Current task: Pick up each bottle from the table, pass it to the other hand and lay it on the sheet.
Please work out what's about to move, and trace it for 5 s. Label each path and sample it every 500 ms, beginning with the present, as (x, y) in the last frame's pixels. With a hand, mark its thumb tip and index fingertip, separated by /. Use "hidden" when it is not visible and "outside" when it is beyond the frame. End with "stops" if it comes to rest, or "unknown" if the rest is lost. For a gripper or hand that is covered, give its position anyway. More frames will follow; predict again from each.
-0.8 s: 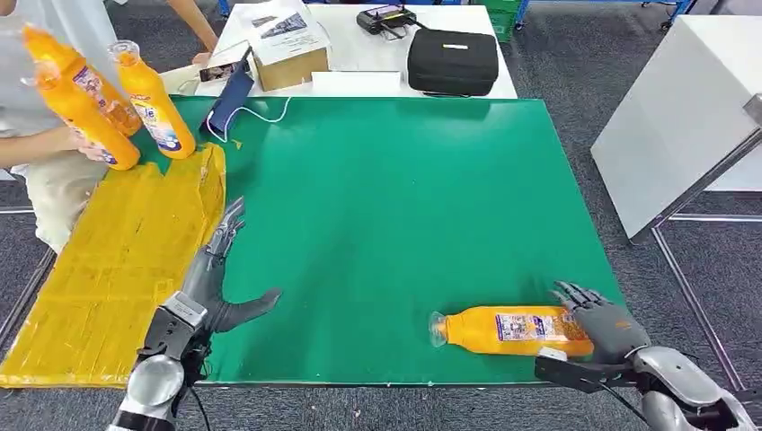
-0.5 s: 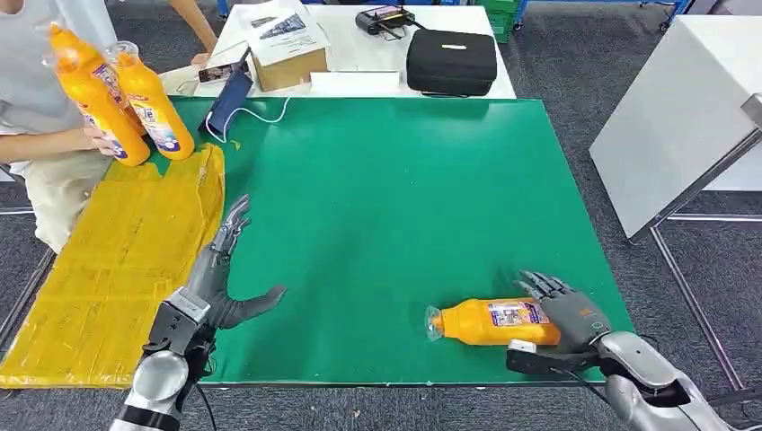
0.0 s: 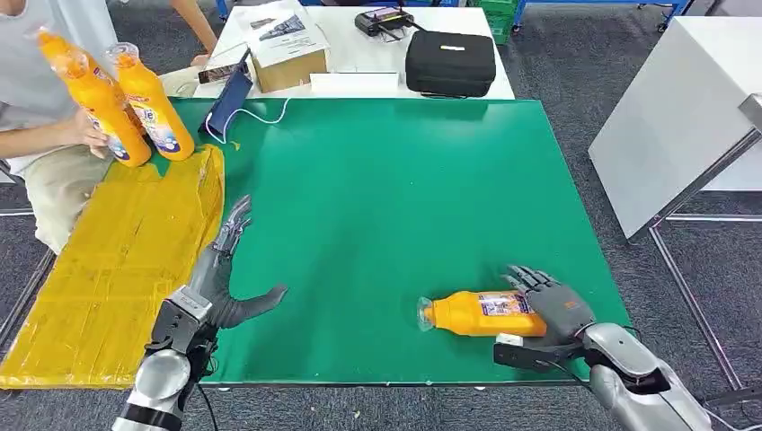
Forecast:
orange detergent bottle: (488, 313) (488, 308) (478, 283) (421, 220) (349, 239) (323, 245) (316, 248) (286, 232) (224, 209) (181, 239) (171, 260)
orange detergent bottle: (89, 81) (81, 79) (71, 59) (117, 74) stops
left robot hand: (286, 288)/(249, 196) (286, 286)/(250, 193) (298, 295)/(267, 203) (340, 298)/(318, 207) (345, 279)/(311, 212) (337, 273)/(324, 199) (337, 266)/(327, 197) (312, 249)/(301, 189) (258, 231)/(259, 173) (217, 253)/(225, 202) (205, 272)/(218, 226)
right robot hand: (518, 338)/(502, 276) (517, 333)/(505, 286) (499, 313)/(497, 264) (431, 261)/(451, 207) (360, 288)/(376, 230) (332, 298)/(349, 241) (321, 304)/(343, 234) (350, 291)/(383, 207) (420, 266)/(449, 180) (425, 250)/(477, 166) (394, 248)/(455, 161)
human hand on the left: (90, 112)/(107, 136) (86, 106)/(104, 133) (72, 83)/(90, 107) (101, 90)/(116, 103) (116, 83)/(133, 93) (176, 72)/(186, 83) (195, 68)/(202, 78) (193, 68)/(200, 76) (199, 68)/(208, 74) (200, 68)/(207, 75) (195, 67)/(201, 75)

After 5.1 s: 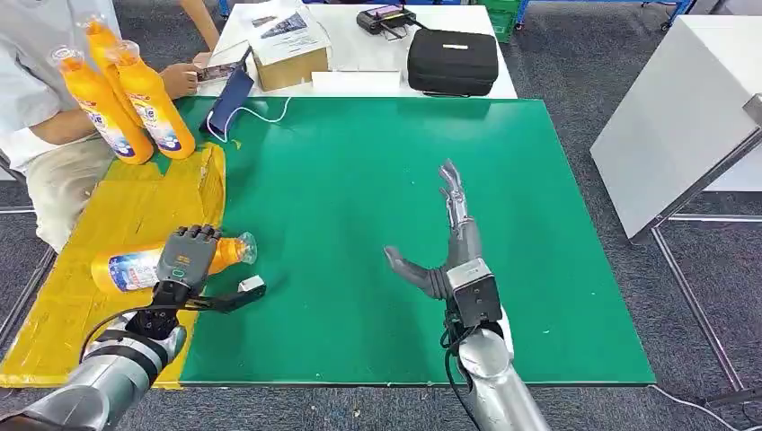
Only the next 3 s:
orange detergent bottle: (170, 263) (187, 252) (197, 241) stops
left robot hand: (205, 275)/(218, 230) (227, 269)/(244, 221) (244, 257)/(250, 216) (256, 249)/(229, 184) (270, 306)/(231, 229) (275, 324)/(240, 241) (279, 338)/(248, 250)
right robot hand: (387, 249)/(448, 161) (383, 254)/(440, 169) (385, 259)/(441, 174) (396, 280)/(455, 198) (416, 322)/(467, 233) (433, 322)/(487, 236) (448, 323)/(504, 238)

